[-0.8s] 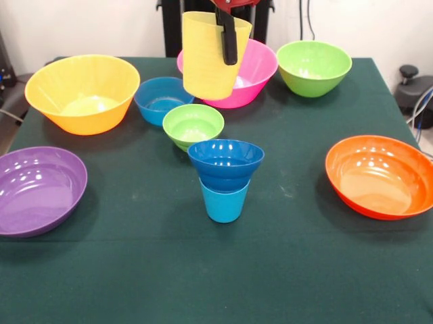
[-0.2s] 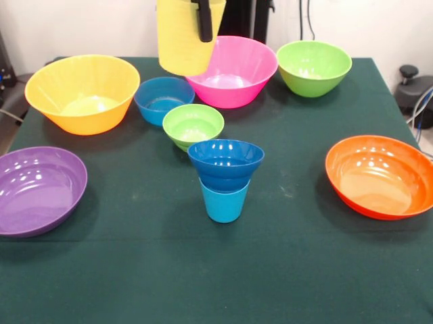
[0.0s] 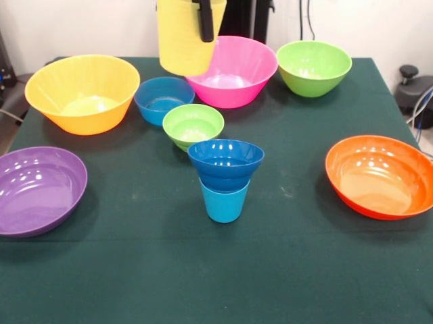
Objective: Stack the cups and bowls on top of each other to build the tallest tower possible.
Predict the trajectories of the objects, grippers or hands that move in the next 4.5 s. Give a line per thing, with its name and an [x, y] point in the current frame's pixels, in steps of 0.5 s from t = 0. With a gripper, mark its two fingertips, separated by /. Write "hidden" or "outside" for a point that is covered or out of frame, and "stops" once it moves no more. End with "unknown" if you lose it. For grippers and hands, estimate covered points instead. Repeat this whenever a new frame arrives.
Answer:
yellow cup: [189, 30] [206, 31] [229, 40] [234, 48] [233, 55] [224, 63] [223, 75] [230, 83] [228, 99] [227, 108]
gripper: [203, 36]/[203, 36] [224, 37]/[224, 37] [247, 44]/[247, 44] [264, 52]/[264, 52] [250, 60]/[250, 60] [242, 66]/[242, 66] [242, 79]/[242, 79] [250, 85]/[250, 85] [248, 104]/[248, 104] [247, 112]/[247, 112]

